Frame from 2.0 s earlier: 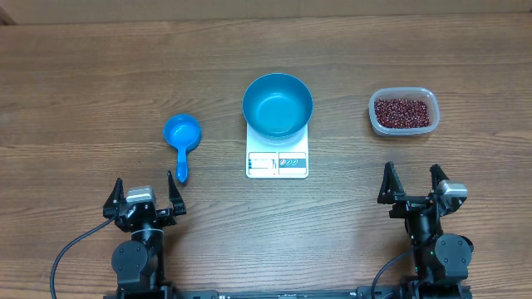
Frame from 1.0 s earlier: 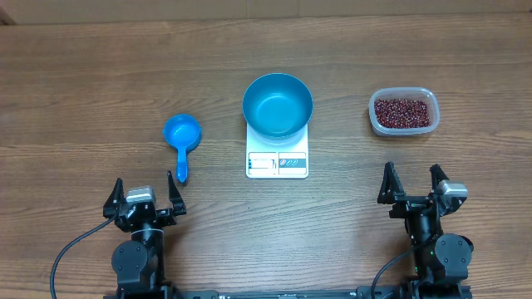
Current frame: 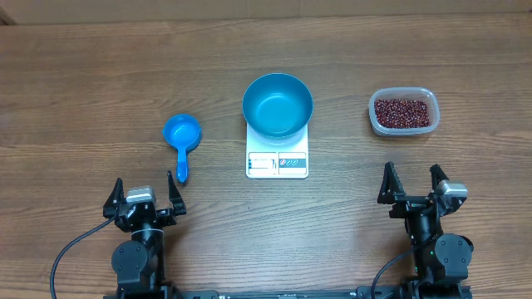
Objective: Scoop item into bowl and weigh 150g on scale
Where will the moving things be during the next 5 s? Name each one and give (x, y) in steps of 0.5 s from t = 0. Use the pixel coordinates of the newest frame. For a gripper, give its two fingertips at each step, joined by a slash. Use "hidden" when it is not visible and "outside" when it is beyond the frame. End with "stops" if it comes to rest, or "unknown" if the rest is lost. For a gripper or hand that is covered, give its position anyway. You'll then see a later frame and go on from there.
robot's left gripper: (122, 180)/(169, 173) (122, 180)/(169, 173) (122, 180)/(169, 173) (119, 180)/(167, 173) (106, 157)/(157, 150) (107, 128)/(157, 125) (120, 124)/(166, 123) (131, 133)/(173, 133) (140, 136)/(179, 136) (145, 139)/(182, 139) (148, 144)/(185, 144)

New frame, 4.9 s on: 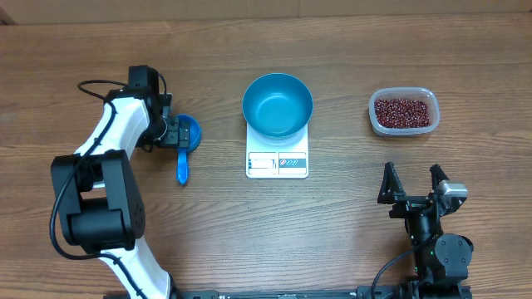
blue measuring scoop: (182, 144) (182, 144) (182, 144) (180, 144) (177, 144) (174, 125) (175, 105) (208, 104) (249, 109) (255, 110) (259, 109)
robot's left gripper: (147, 144)/(184, 144) (148, 143)/(185, 143) (149, 141)/(184, 141) (162, 141)/(170, 141) (167, 139)/(167, 139) (154, 109)/(154, 109) (162, 107)/(163, 107) (191, 103)/(191, 102) (230, 109)/(230, 109) (235, 111)/(235, 111) (237, 110)/(238, 110)

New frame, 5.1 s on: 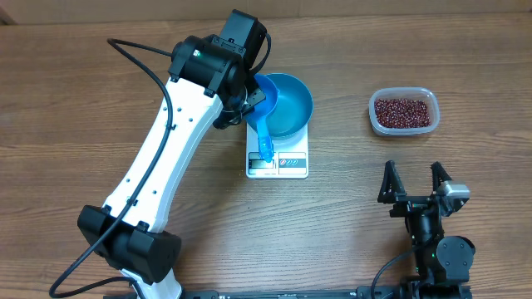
blue measuring scoop: (259, 109) (263, 108) (263, 106) (263, 104) (263, 103) (264, 102) (266, 100) (269, 97) (275, 95) (282, 97) (294, 101)
robot's left gripper: (240, 110)/(240, 110) (243, 110)/(243, 110) (243, 110)/(243, 110) (243, 110)/(243, 110) (243, 110)/(243, 110) (243, 111)/(243, 111) (243, 111)/(243, 111) (245, 112)/(245, 111) (253, 115)/(253, 115) (258, 118)/(259, 117) (274, 123)/(274, 122)
robot's right gripper: (390, 163)/(432, 163) (382, 165)/(422, 161) (380, 166)/(421, 161) (376, 168)/(415, 161) (375, 169)/(415, 160) (370, 151)/(409, 146) (345, 133)/(374, 128) (339, 119)/(357, 117) (335, 106)/(345, 117) (327, 102)/(336, 113) (317, 103)/(326, 113)

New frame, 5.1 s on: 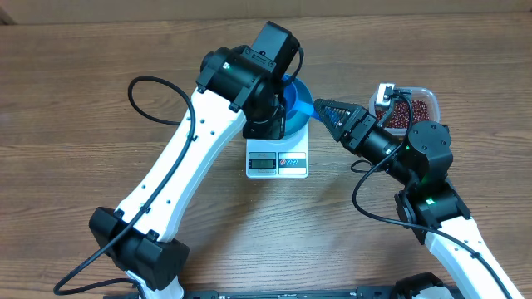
blue measuring scoop: (297, 102) (308, 102) (308, 101) (308, 100) (308, 100) (308, 100) (307, 103) (306, 107) (308, 110) (334, 127) (375, 142)
robot's left gripper: (276, 121)/(276, 121) (286, 120)/(286, 120) (287, 120)/(287, 120) (288, 118)/(288, 118) (288, 118)/(288, 118) (288, 118)/(288, 118) (284, 137)/(287, 97) (278, 138)/(285, 92) (231, 129)/(247, 80) (217, 123)/(243, 77) (212, 116)/(250, 80)
robot's right gripper: (317, 103)/(326, 112) (319, 105)/(324, 110) (319, 103)/(323, 107) (321, 101)/(323, 103) (322, 101)/(323, 102) (322, 102)/(322, 102) (321, 104)/(321, 104) (322, 108)/(322, 108) (326, 111)/(326, 111) (349, 133)/(349, 133) (382, 140)/(382, 140)

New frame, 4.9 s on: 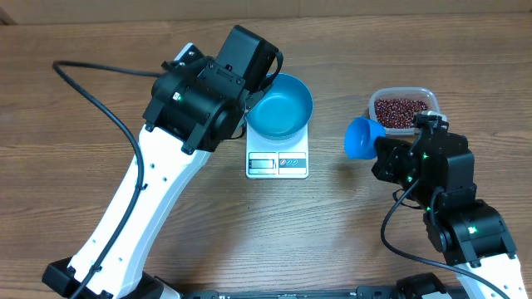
blue measuring scoop: (374, 143) (381, 140) stops
robot's left gripper: (212, 119)/(248, 80) (219, 106)/(267, 98) (246, 108)/(266, 111) (273, 113)/(273, 113) (273, 127)/(274, 127) (283, 153)/(283, 153) (290, 167)/(290, 167) (297, 163)/(297, 163) (303, 163)/(303, 163) (294, 160)/(294, 161) (287, 161)/(287, 161)
robot's right gripper: (380, 141)/(380, 141) (388, 139)/(388, 139) stops

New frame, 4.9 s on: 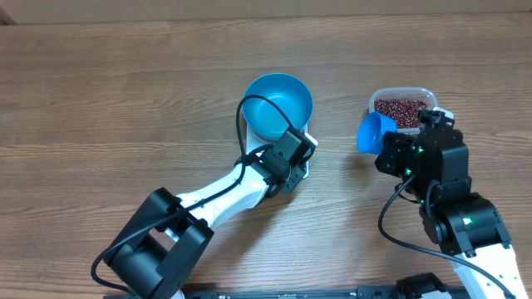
robot's left gripper: (287, 163)/(287, 163) (286, 159)/(287, 159) (284, 158)/(284, 158) (282, 160)/(282, 161) (284, 160)/(284, 160) (284, 160)/(284, 160) (284, 161)/(284, 161) (285, 159)/(285, 159) (285, 159)/(285, 159) (284, 159)/(284, 159) (272, 162)/(272, 162)

